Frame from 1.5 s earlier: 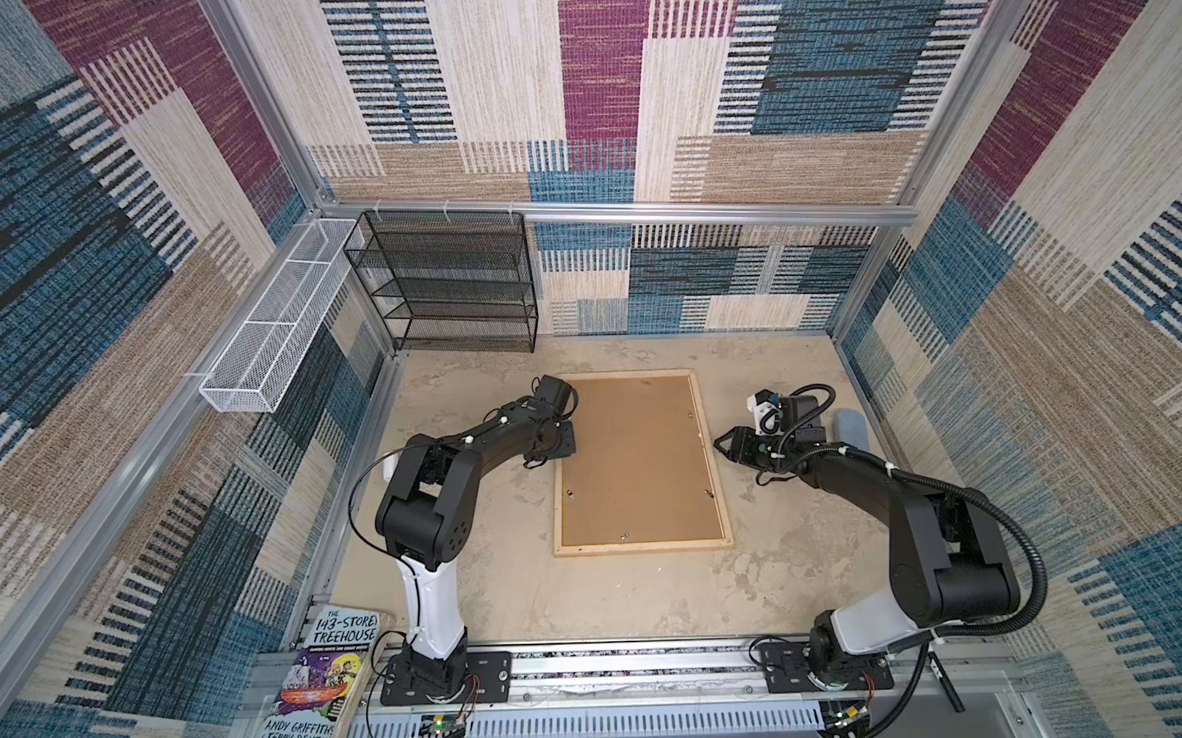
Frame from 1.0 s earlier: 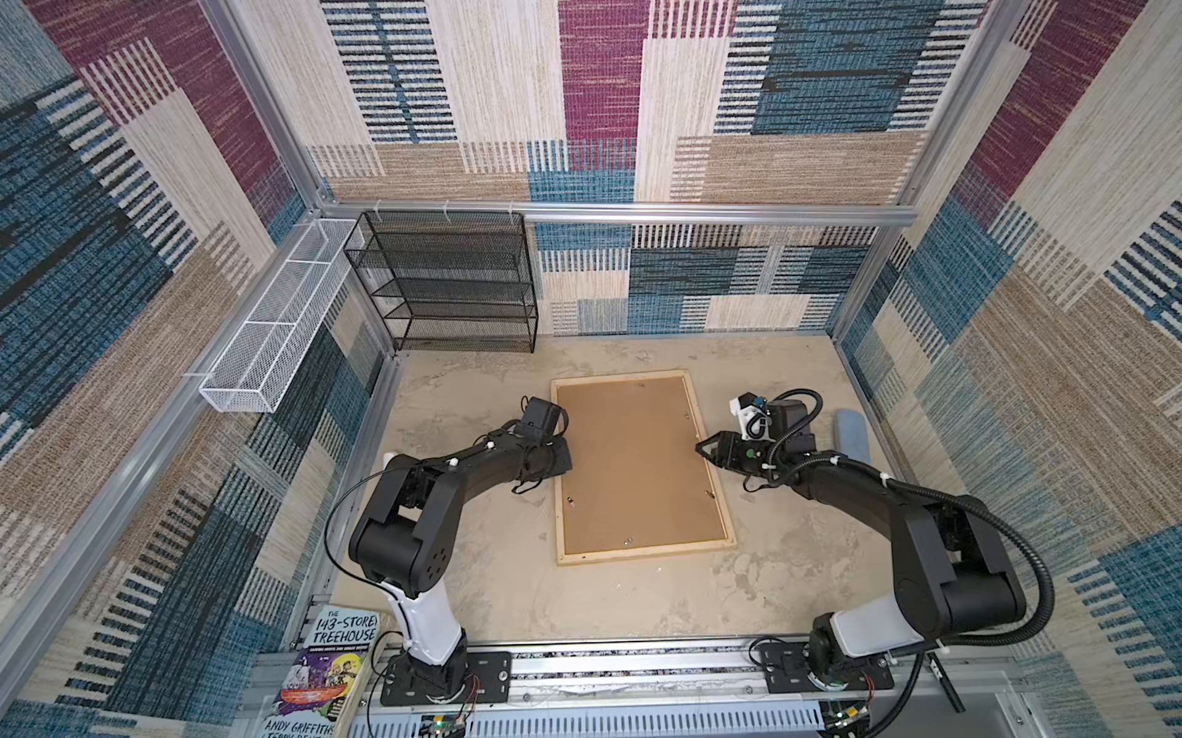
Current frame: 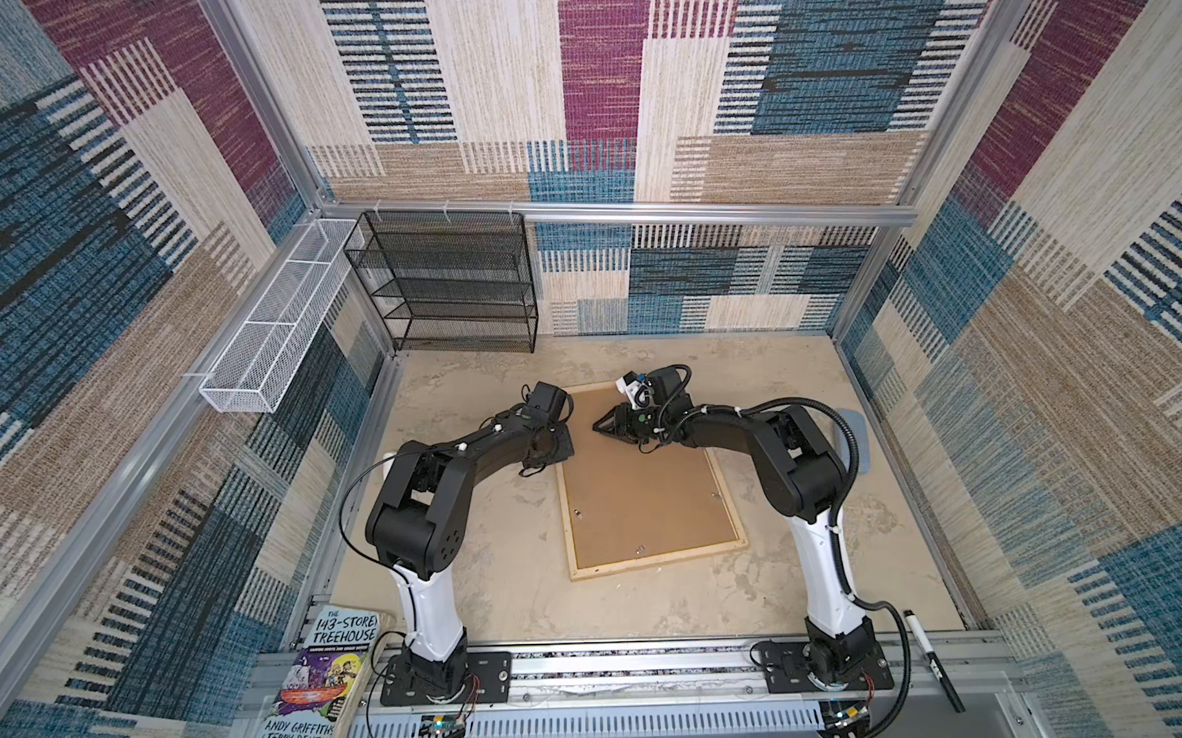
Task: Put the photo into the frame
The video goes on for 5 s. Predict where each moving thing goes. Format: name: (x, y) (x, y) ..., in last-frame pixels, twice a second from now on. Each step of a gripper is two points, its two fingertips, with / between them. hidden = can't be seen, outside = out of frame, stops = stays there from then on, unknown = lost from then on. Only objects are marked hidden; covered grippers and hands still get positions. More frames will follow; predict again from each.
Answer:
robot's right gripper: (594, 426)/(601, 430) (567, 428)/(573, 431) (557, 428)/(564, 431) (557, 433)/(563, 437) (560, 427)/(565, 433) (558, 424)/(562, 431) (570, 425)/(576, 430) (565, 438)/(571, 442) (566, 432)/(572, 437) stops

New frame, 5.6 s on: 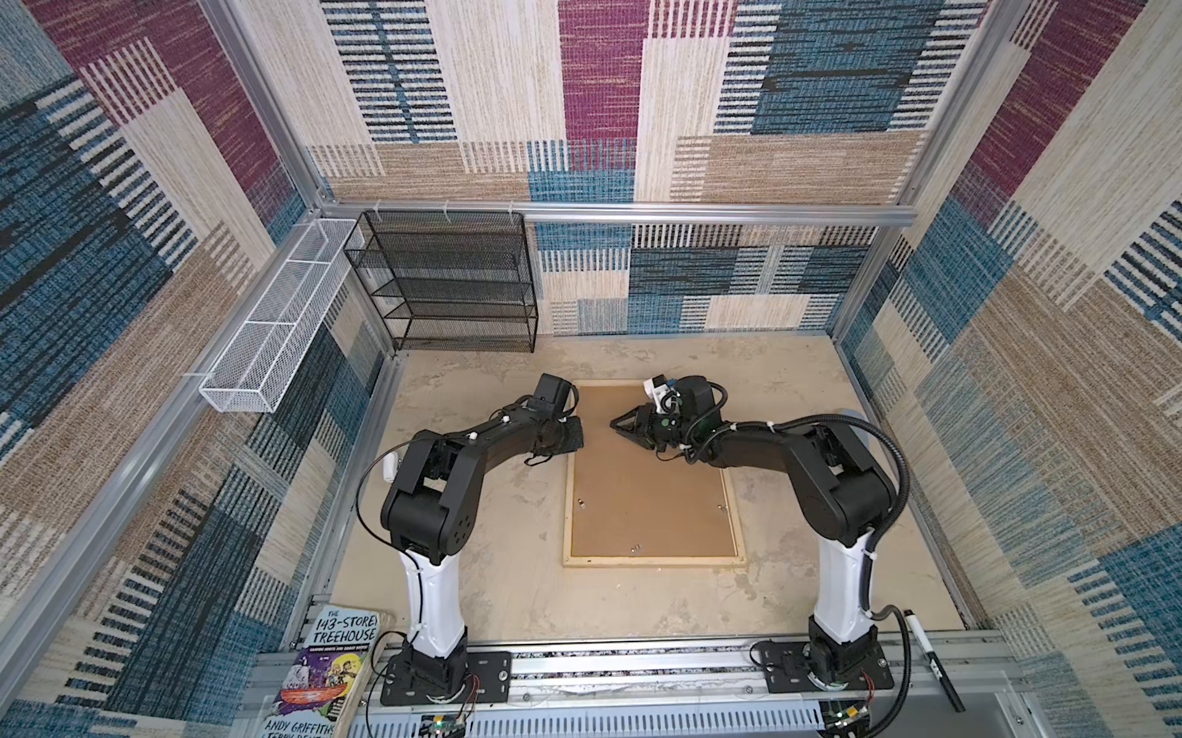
robot's left gripper: (569, 442)/(575, 441) (564, 429)/(575, 426) (559, 462)/(574, 459) (560, 494)/(574, 492) (570, 496)/(578, 495) (566, 500)/(579, 498) (569, 511)/(577, 510) stops
robot's right gripper: (611, 424)/(617, 430) (625, 454)/(632, 459) (612, 470)/(620, 473) (592, 475)/(601, 477) (583, 484)/(592, 485) stops

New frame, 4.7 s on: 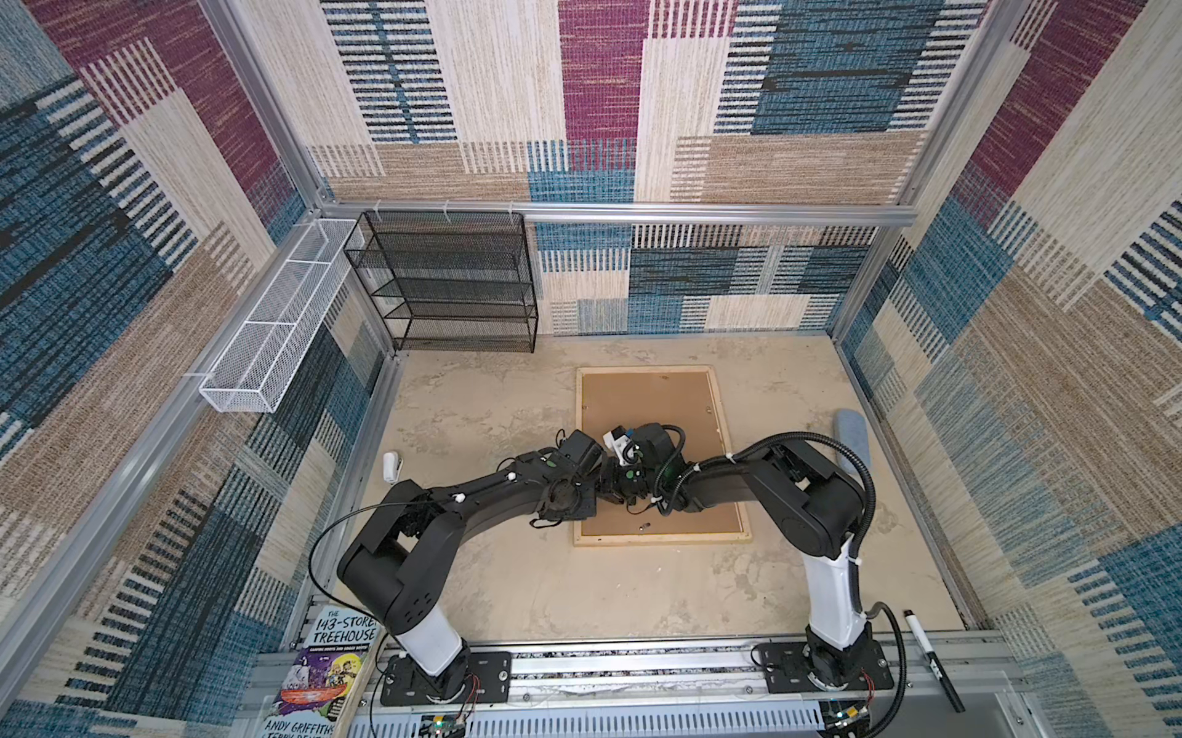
robot's left gripper: (576, 510)/(583, 509) (577, 506)/(583, 506) (576, 503)/(583, 503) (572, 501)/(579, 500) (572, 500)/(579, 499) (571, 498)/(578, 498) (563, 500)/(578, 500) (573, 546)/(587, 546) (568, 541)/(582, 539) (540, 498)/(552, 495) (535, 500)/(556, 495)
robot's right gripper: (579, 484)/(586, 488) (577, 478)/(584, 483) (577, 475)/(583, 480) (574, 473)/(580, 478) (578, 471)/(584, 475) (603, 438)/(611, 441) (638, 382)/(653, 385) (652, 357)/(675, 357) (671, 365)/(693, 365) (728, 415)/(753, 422) (733, 419)/(757, 427)

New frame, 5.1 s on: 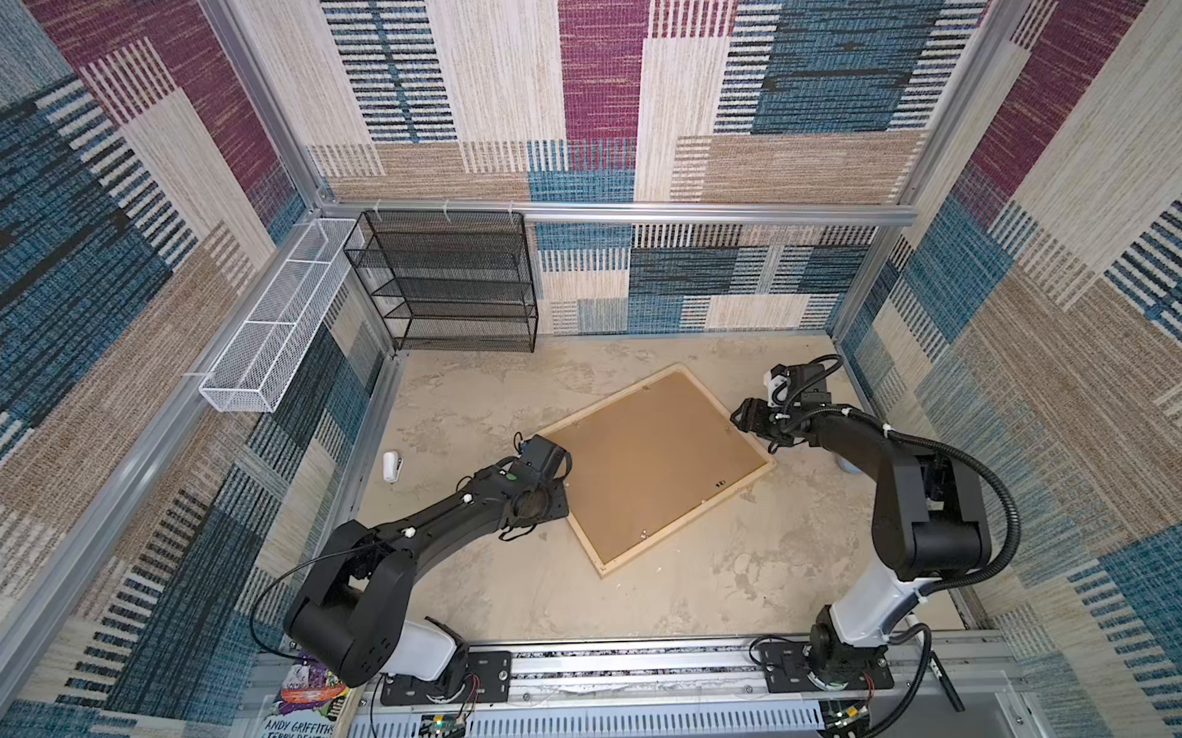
wooden picture frame: (652, 463) (655, 464) (659, 465) (672, 471) (674, 476) (675, 481) stops
robot's left gripper: (541, 510)/(562, 504) (564, 519)/(578, 515) (568, 516)/(577, 514) (569, 491)/(576, 491) stops
robot's right gripper: (732, 418)/(756, 427) (729, 420)/(752, 429) (728, 421)/(750, 430) (682, 426)/(702, 431) (607, 451)/(621, 455) (584, 458)/(598, 463) (572, 460)/(584, 466) (578, 459)/(587, 472) (577, 456)/(585, 471) (576, 448)/(582, 465) (577, 442)/(583, 459)

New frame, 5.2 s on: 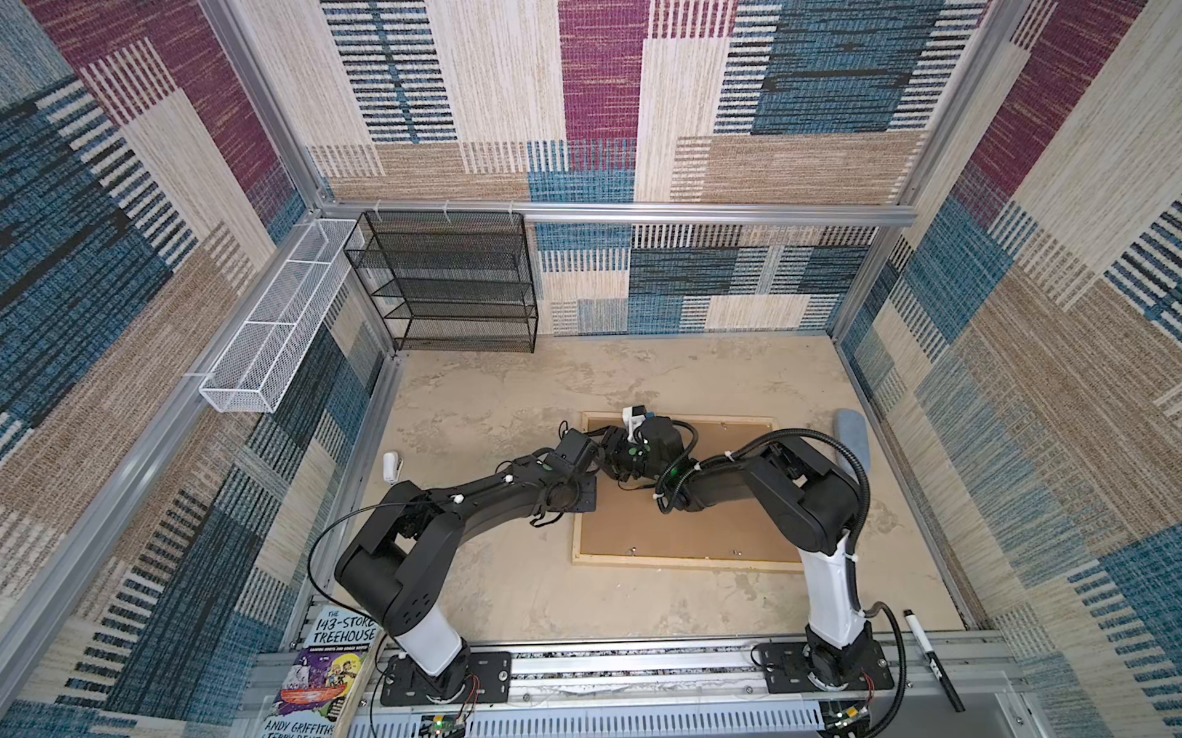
wooden picture frame: (683, 487) (680, 484) (674, 474) (674, 474) (674, 474) (673, 474) (655, 467) stops
robot's left gripper: (578, 498)/(584, 498) (568, 484)/(574, 484) (563, 463)/(577, 463) (567, 541)/(579, 542) (579, 554)/(587, 554) (570, 526)/(577, 525) (560, 463)/(567, 462) (556, 466)/(570, 464) (569, 463)/(586, 461) (567, 453)/(582, 453) (571, 456)/(577, 456)
robot's right gripper: (580, 435)/(589, 450) (632, 362)/(652, 366) (659, 390)/(682, 387) (665, 408)/(687, 400) (674, 407)/(696, 399) (683, 412)/(706, 407) (696, 447)/(719, 450) (706, 455)/(730, 460) (700, 440)/(722, 445) (691, 440)/(712, 445) (663, 442)/(683, 445)

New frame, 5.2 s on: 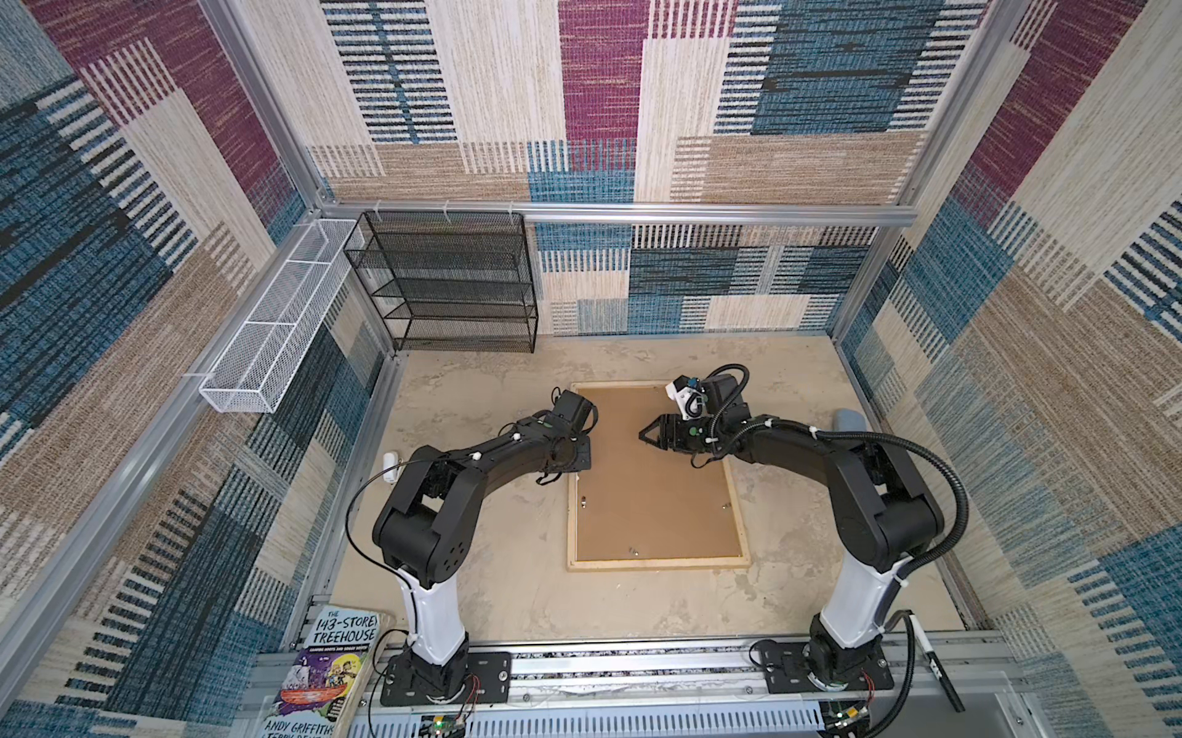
robot's right gripper: (640, 435)/(657, 439) (593, 423)/(606, 427) (577, 428)/(589, 431) (577, 431)/(587, 433) (577, 428)/(588, 433) (578, 430)/(589, 439) (580, 425)/(591, 435) (579, 425)/(590, 436) (574, 423)/(584, 433) (573, 424)/(583, 434) (565, 427)/(574, 438)

